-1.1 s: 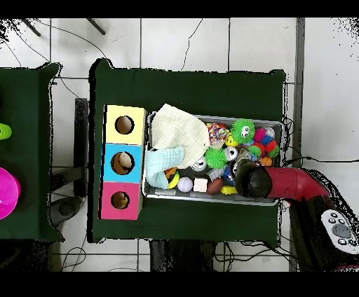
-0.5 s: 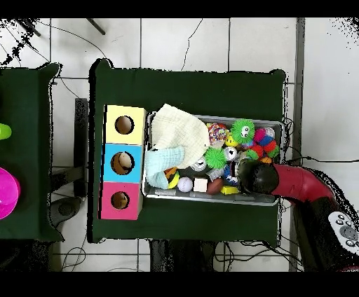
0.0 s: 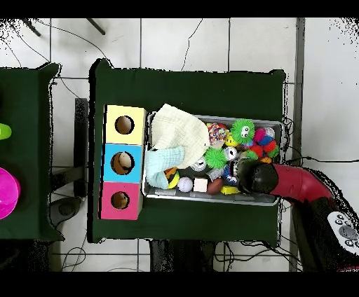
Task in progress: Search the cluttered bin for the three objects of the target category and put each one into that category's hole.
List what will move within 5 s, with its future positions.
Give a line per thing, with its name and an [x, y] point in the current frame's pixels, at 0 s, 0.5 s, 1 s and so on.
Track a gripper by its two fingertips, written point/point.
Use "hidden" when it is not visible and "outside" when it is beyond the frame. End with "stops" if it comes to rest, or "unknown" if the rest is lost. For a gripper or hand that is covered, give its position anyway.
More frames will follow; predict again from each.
gripper: [241, 165]/[241, 165] [235, 168]/[235, 168] [233, 170]/[233, 170] [233, 170]/[233, 170] [235, 166]/[235, 166] [226, 159]/[226, 159] [210, 139]/[210, 139] [209, 126]/[209, 126] [204, 119]/[214, 121] [204, 119]/[214, 121] [201, 123]/[212, 124]

